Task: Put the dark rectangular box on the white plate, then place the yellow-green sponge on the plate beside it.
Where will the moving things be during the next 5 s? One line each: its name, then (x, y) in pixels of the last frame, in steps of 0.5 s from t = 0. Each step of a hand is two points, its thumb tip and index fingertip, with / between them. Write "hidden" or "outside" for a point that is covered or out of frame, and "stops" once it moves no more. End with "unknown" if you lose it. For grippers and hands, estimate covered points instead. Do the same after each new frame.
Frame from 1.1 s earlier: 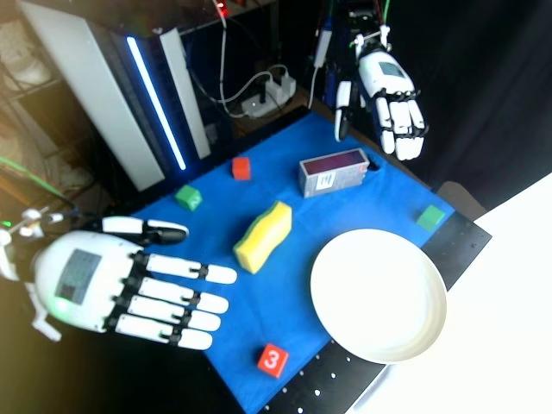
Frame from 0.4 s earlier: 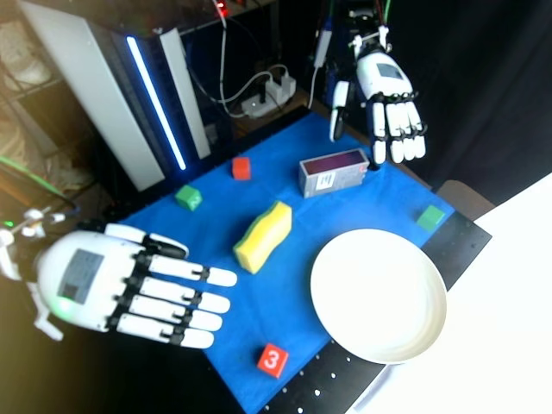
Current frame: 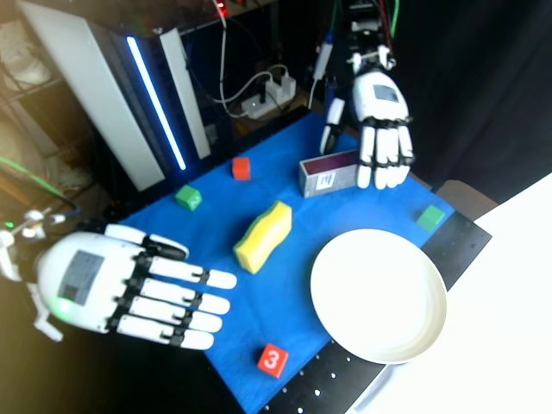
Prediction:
dark rectangular box: (334, 173) (342, 176) (369, 191) (383, 235) (385, 262) (378, 279) stops
yellow-green sponge: (263, 237) (263, 237) (263, 237) (263, 237) (263, 237) (263, 237) (263, 237) (263, 237) (267, 233) (293, 236) (331, 246)
left robot hand: (185, 254)/(235, 281) (186, 254)/(235, 280) (189, 252)/(237, 281) (193, 256)/(239, 287) (195, 257)/(240, 287) (202, 248)/(252, 272) (217, 232)/(271, 250) (234, 220)/(291, 238) (250, 225)/(291, 241) (278, 235)/(313, 253) (318, 248)/(361, 272)
right robot hand: (324, 153)/(363, 186) (335, 160)/(347, 181) (359, 168)/(378, 193) (372, 217)/(395, 242) (374, 236)/(408, 270) (352, 204)/(412, 242) (335, 165)/(395, 185) (322, 137)/(373, 141) (324, 132)/(385, 134) (327, 131)/(390, 132) (328, 132)/(390, 133)

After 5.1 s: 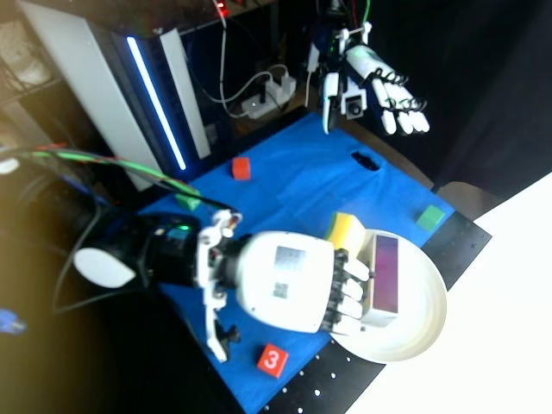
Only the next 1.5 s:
dark rectangular box: (379, 279) (385, 281) (390, 283) (396, 285)
left robot hand: (326, 250)/(370, 275) (294, 231)/(354, 244) (261, 213)/(339, 213) (229, 194)/(323, 182)
right robot hand: (328, 132)/(390, 133) (327, 126)/(392, 123) (327, 119)/(395, 114) (327, 113)/(398, 104)

